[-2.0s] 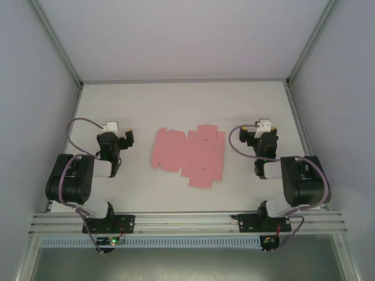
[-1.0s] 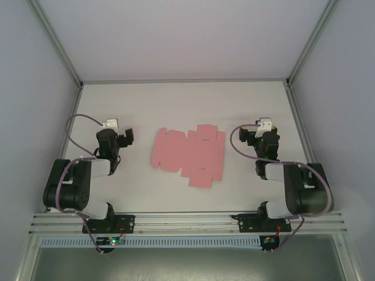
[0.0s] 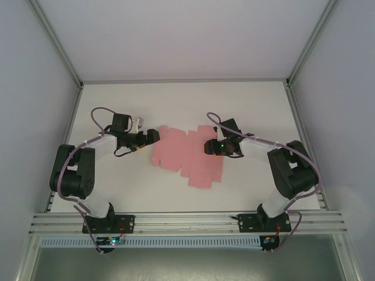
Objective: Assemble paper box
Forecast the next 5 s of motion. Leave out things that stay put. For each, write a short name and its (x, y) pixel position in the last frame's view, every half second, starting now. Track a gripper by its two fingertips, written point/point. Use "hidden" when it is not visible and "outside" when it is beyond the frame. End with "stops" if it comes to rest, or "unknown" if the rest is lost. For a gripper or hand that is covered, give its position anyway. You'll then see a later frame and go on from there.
pink paper box: (190, 154) (189, 152) (190, 144) (190, 128) (189, 121) (188, 120) (183, 120) (189, 126) (194, 146) (195, 157) (192, 159)
robot's left gripper: (147, 144)/(161, 138) (167, 147)/(172, 145) (169, 138)/(169, 138) (168, 130)/(168, 130) (161, 130)/(162, 130) (160, 130)/(161, 130) (149, 132)/(159, 134) (126, 140)/(146, 138) (124, 142)/(144, 139) (126, 145)/(146, 143) (140, 144)/(158, 146)
robot's right gripper: (206, 148)/(214, 148) (204, 146)/(212, 146) (211, 133)/(224, 133) (217, 133)/(229, 130) (217, 138)/(223, 130) (219, 132)/(220, 130) (216, 128)/(216, 128) (216, 128)/(216, 128) (210, 138)/(210, 138) (208, 137)/(208, 136) (199, 136)/(199, 136)

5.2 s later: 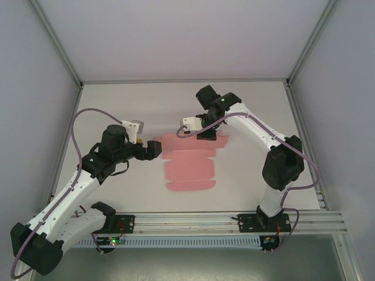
pink paper box: (190, 159) (189, 161) (187, 160) (186, 160) (185, 158) (184, 156) (183, 154) (182, 152) (182, 151) stops
robot's left gripper: (143, 141)/(161, 144) (159, 126)/(169, 131) (164, 130)/(172, 137) (168, 135)/(169, 136) (166, 131)/(166, 131) (165, 129)/(165, 129) (169, 132)/(169, 132) (164, 133)/(171, 134) (128, 142)/(147, 138) (143, 145)/(157, 143) (152, 141)/(160, 140)
robot's right gripper: (197, 135)/(197, 135) (193, 136)/(193, 135) (192, 135)/(192, 135) (192, 135)/(192, 135) (191, 130)/(191, 128) (189, 129)/(189, 128) (191, 131)/(191, 130) (193, 127)/(193, 127) (197, 125)/(197, 125) (195, 127)/(195, 127) (194, 128)/(194, 128)

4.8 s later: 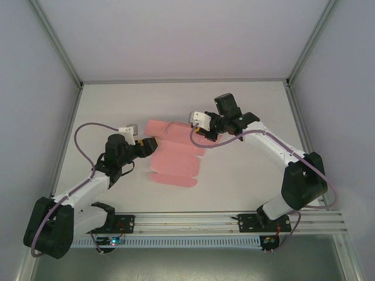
pink paper box: (179, 152) (178, 149) (178, 147) (184, 149) (189, 152) (190, 153) (180, 152) (180, 154) (183, 156) (183, 159) (183, 161)
robot's left gripper: (147, 140)/(157, 139) (157, 139)/(162, 138) (158, 140)/(160, 140) (165, 142)/(166, 142) (175, 146)/(176, 146) (177, 146)/(178, 146) (169, 143)/(176, 145) (131, 140)/(154, 139) (112, 151)/(131, 141) (121, 141)/(137, 131) (139, 138)/(151, 132)
robot's right gripper: (195, 128)/(195, 128) (194, 127)/(194, 127) (195, 125)/(195, 125) (196, 126)/(196, 126) (198, 130)/(198, 130) (197, 132)/(197, 132) (191, 129)/(191, 129) (190, 131)/(190, 131) (189, 132)/(189, 132) stops

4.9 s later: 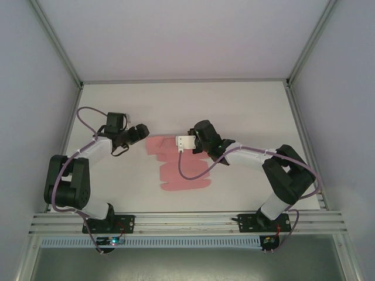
robot's left gripper: (135, 138)/(148, 131) (146, 143)/(157, 139) (150, 145)/(160, 142) (160, 145)/(161, 145) (160, 142)/(160, 142) (162, 141)/(162, 141) (165, 142)/(169, 142) (136, 138)/(157, 132) (144, 148)/(158, 144) (161, 150)/(172, 152) (167, 152)/(175, 155)

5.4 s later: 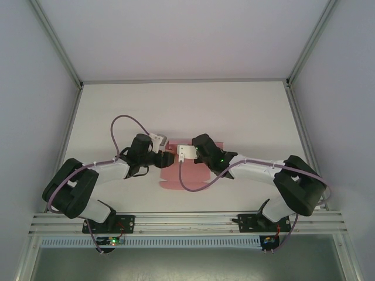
pink paper box: (188, 163) (187, 165) (186, 167) (187, 167) (188, 167) (189, 166) (190, 165) (181, 163) (173, 160) stops
robot's left gripper: (168, 154)/(176, 156) (163, 155)/(171, 158) (166, 156)/(172, 158) (170, 153)/(174, 155) (170, 151)/(174, 153) (172, 150)/(174, 151) (171, 151)/(173, 151) (163, 153)/(164, 153) (155, 141)/(157, 141) stops
robot's right gripper: (192, 142)/(192, 142) (192, 142)/(192, 142) (192, 146)/(192, 146) (193, 148)/(193, 148) (195, 148)/(195, 148) (195, 146)/(195, 146) (196, 144)/(196, 144) (195, 147)/(197, 142) (194, 143)/(209, 120) (201, 126)/(219, 107) (188, 138)/(201, 119)

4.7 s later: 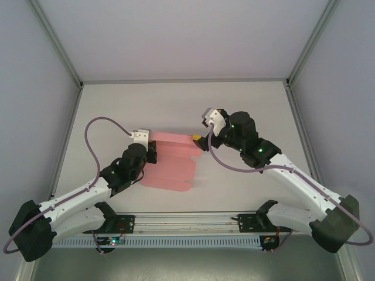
pink paper box: (171, 160) (173, 162) (175, 159) (176, 157) (178, 152) (179, 148) (179, 146) stops
robot's left gripper: (152, 140)/(153, 140) (155, 143)/(156, 143) (155, 140)/(157, 140) (159, 141)/(160, 141) (161, 138)/(162, 138) (158, 133)/(159, 133) stops
robot's right gripper: (194, 134)/(209, 115) (184, 137)/(196, 118) (194, 133)/(209, 115) (189, 137)/(203, 119) (190, 123)/(209, 112) (207, 126)/(227, 117) (215, 137)/(220, 137) (203, 137)/(206, 136) (194, 136)/(197, 135) (191, 134)/(195, 132) (196, 133)/(204, 128)

